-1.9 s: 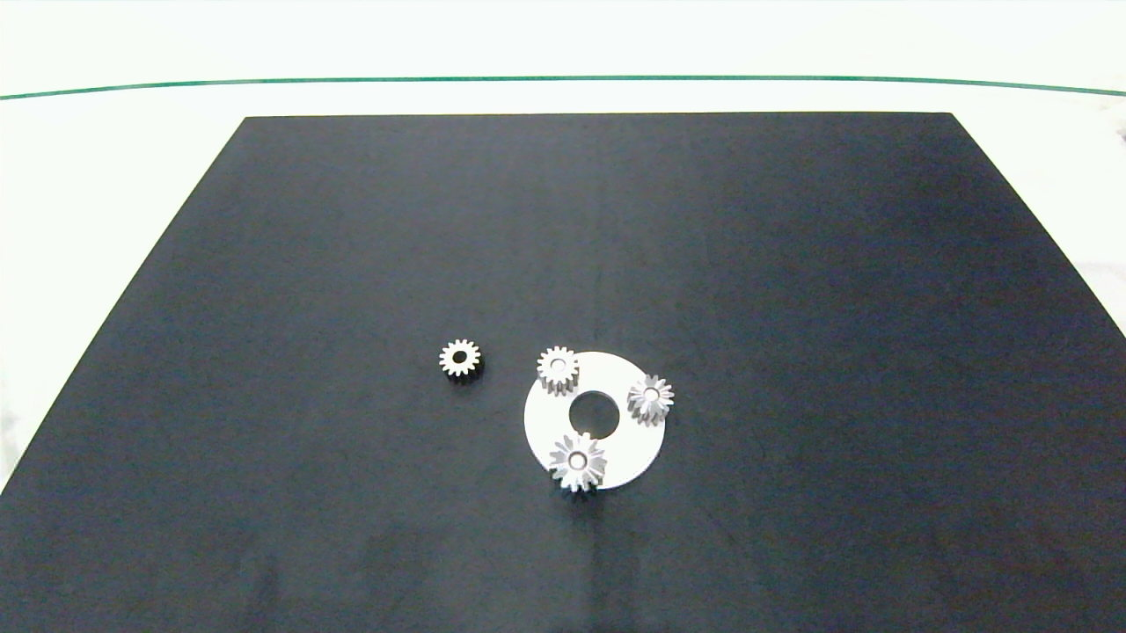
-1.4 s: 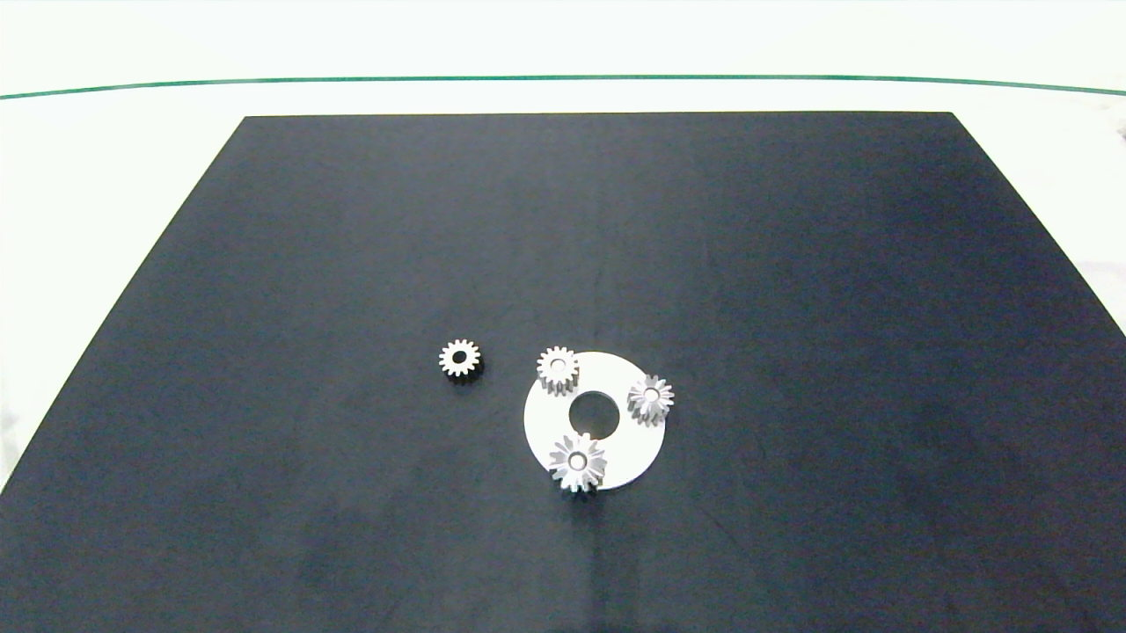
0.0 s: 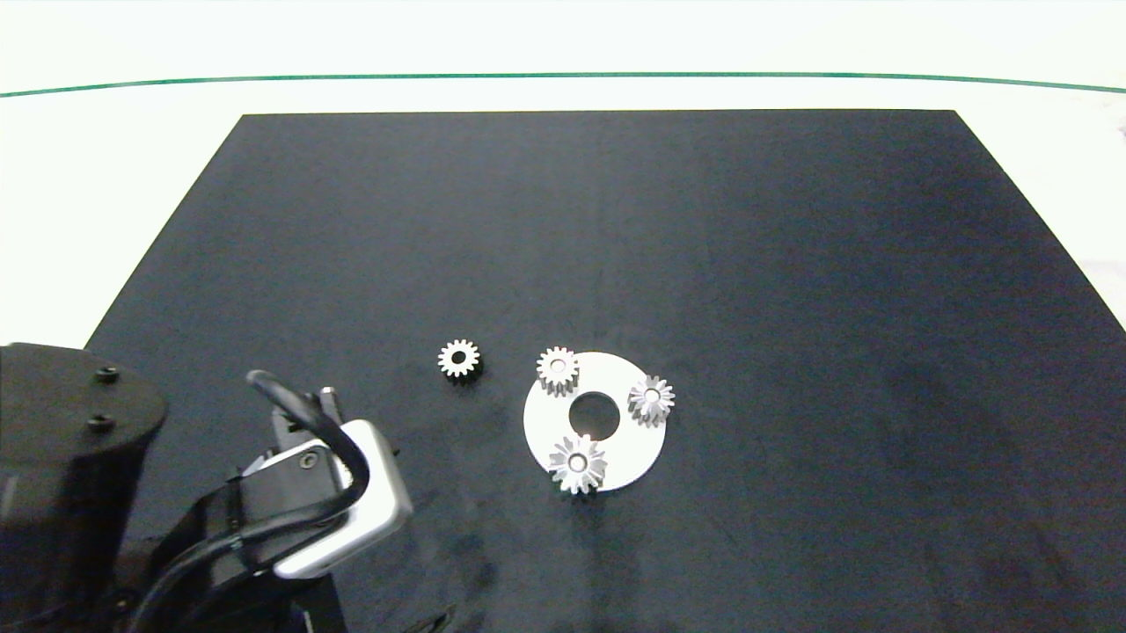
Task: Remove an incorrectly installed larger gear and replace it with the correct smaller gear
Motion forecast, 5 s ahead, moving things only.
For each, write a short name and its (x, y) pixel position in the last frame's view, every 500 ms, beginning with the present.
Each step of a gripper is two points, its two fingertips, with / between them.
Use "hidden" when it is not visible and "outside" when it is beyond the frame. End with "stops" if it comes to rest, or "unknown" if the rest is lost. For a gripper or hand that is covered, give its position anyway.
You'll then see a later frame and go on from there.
robot's left gripper: (386, 457)/(439, 604) (478, 459)/(531, 592) (531, 439)/(585, 560) (556, 422)/(612, 532) (561, 425)/(614, 530) (557, 426)/(602, 512) (555, 437)/(593, 507) (566, 438)/(598, 491) (571, 446)/(594, 484) stops

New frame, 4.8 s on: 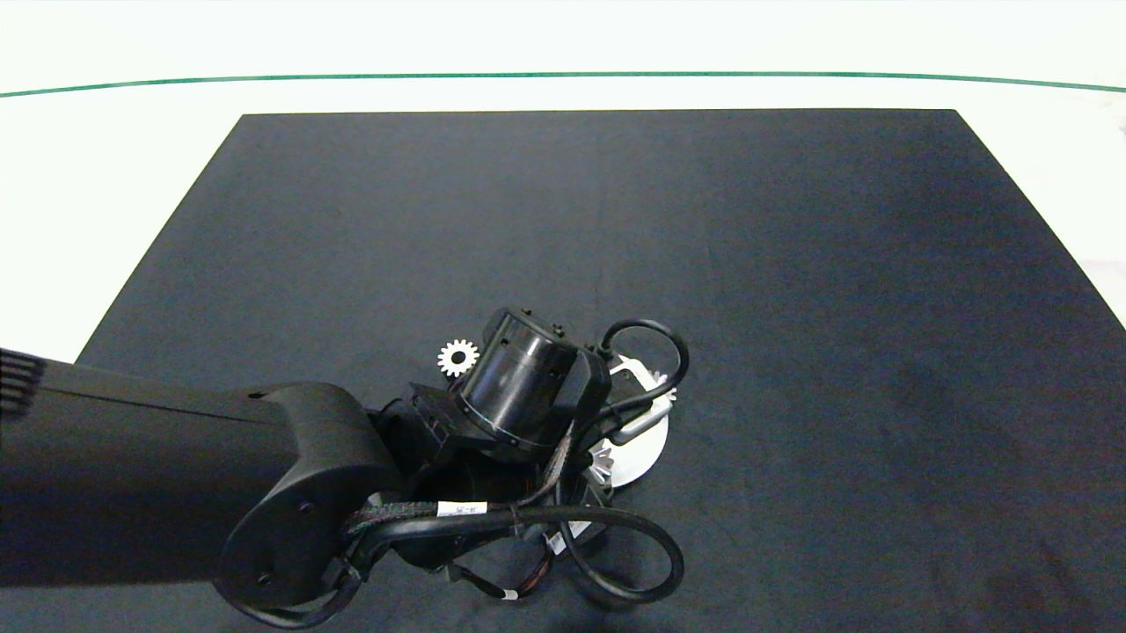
large silver gear: (584, 459) (581, 456) (581, 433) (496, 417) (425, 417) (408, 430) (391, 440) (387, 445) hidden (387, 445) (387, 445)
robot's left gripper: (580, 448)/(595, 472) (575, 447)/(589, 472) (577, 428)/(593, 455) (495, 410)/(511, 435) (421, 411)/(439, 431) (408, 423)/(425, 442) (387, 433)/(404, 450) (363, 412)/(432, 477) (377, 393)/(447, 459) (409, 345)/(481, 406) (426, 328)/(497, 385)

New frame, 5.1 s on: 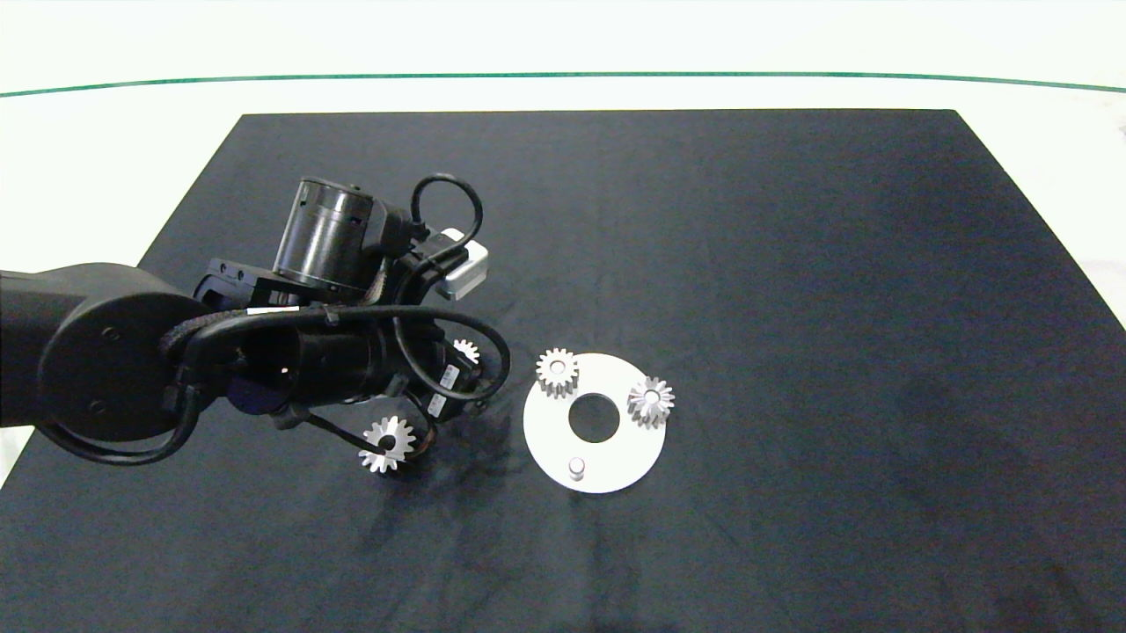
robot's left gripper: (427, 329)/(498, 385) (433, 328)/(502, 383) (435, 335)/(502, 389) (441, 343)/(497, 388) (446, 348)/(492, 385) (452, 353)/(487, 381) (449, 355)/(473, 374) (453, 360)/(468, 371) (454, 361)/(465, 370) (445, 356)/(457, 365) (439, 351)/(451, 361)

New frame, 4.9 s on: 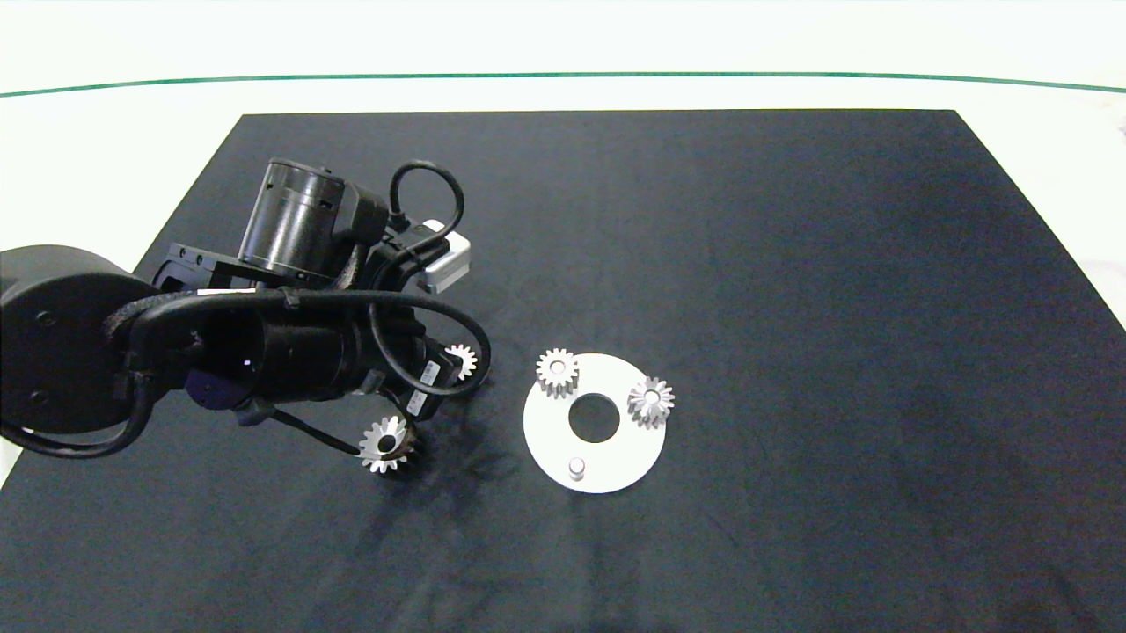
robot's left gripper: (439, 350)/(452, 359) (408, 328)/(481, 385) (412, 332)/(484, 388) (424, 335)/(495, 386) (427, 343)/(496, 392) (433, 351)/(491, 391) (438, 353)/(485, 385) (445, 354)/(481, 379) (451, 360)/(476, 377) (456, 364)/(470, 374) (460, 367)/(466, 371)

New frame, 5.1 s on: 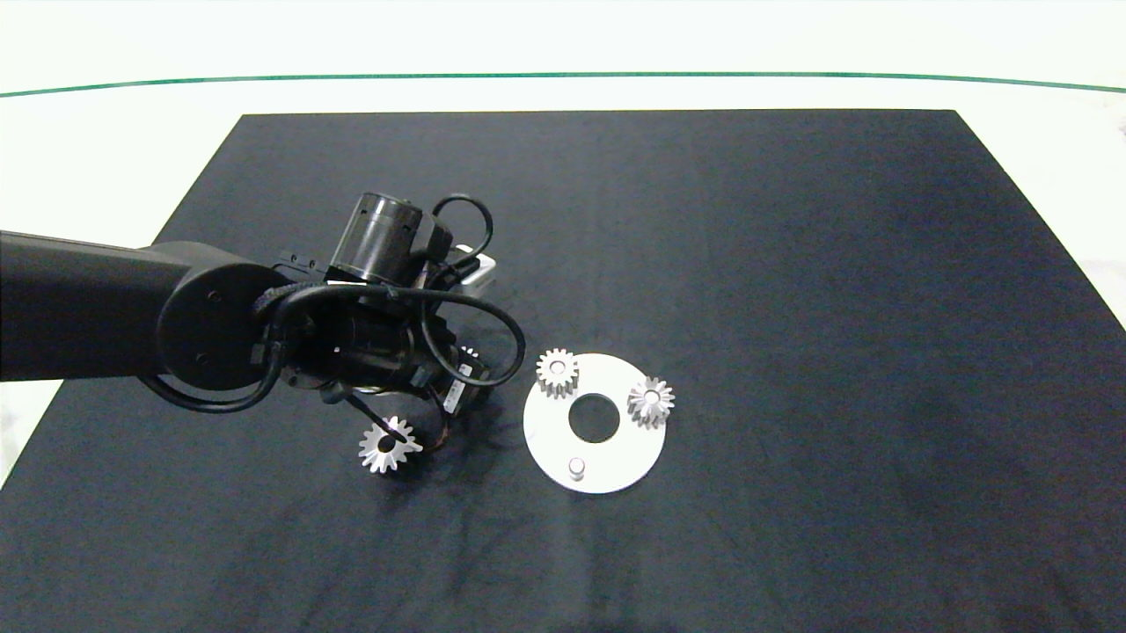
small silver gear: (461, 366) (459, 362) (433, 357) (385, 403) (410, 441) (492, 458) (579, 478) hidden hidden hidden hidden
robot's left gripper: (460, 368)/(466, 372) (461, 362)/(467, 366) (430, 358)/(437, 363) (379, 395)/(386, 401) (415, 427)/(423, 434) (490, 446)/(498, 454) (570, 458)/(577, 467) (597, 472)/(603, 481) (596, 457)/(603, 465) (587, 459)/(594, 467) (583, 458)/(589, 466)

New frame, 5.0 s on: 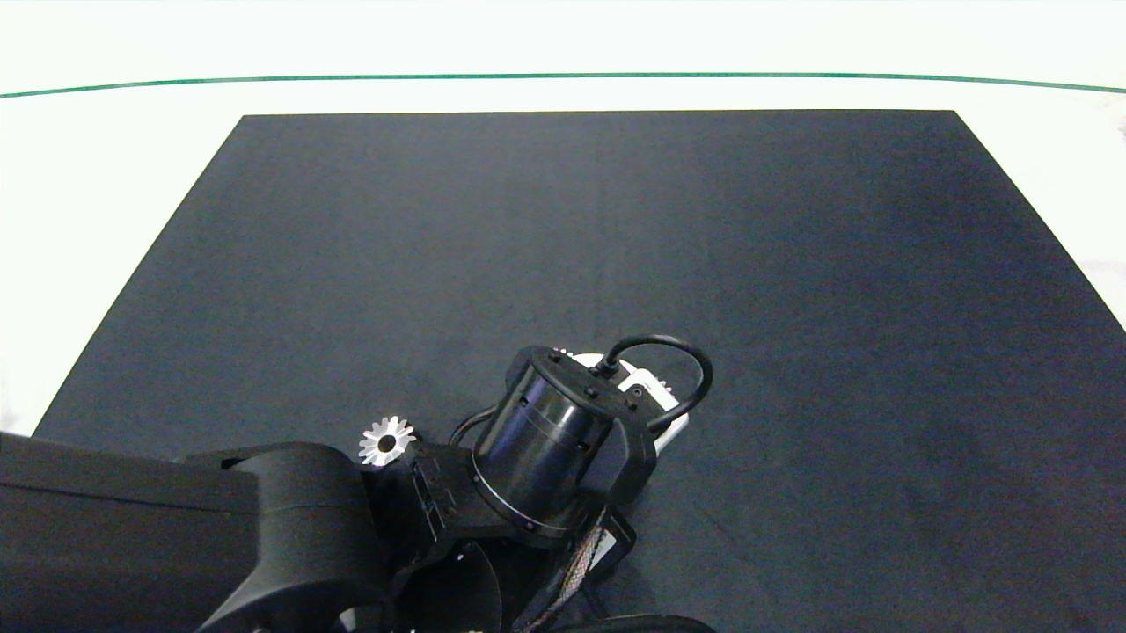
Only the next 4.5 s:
robot's left gripper: (583, 458)/(589, 466) (573, 458)/(580, 466) (563, 459)/(569, 467) (561, 455)/(568, 462) (563, 454)/(569, 462) (553, 451)/(559, 458) stops

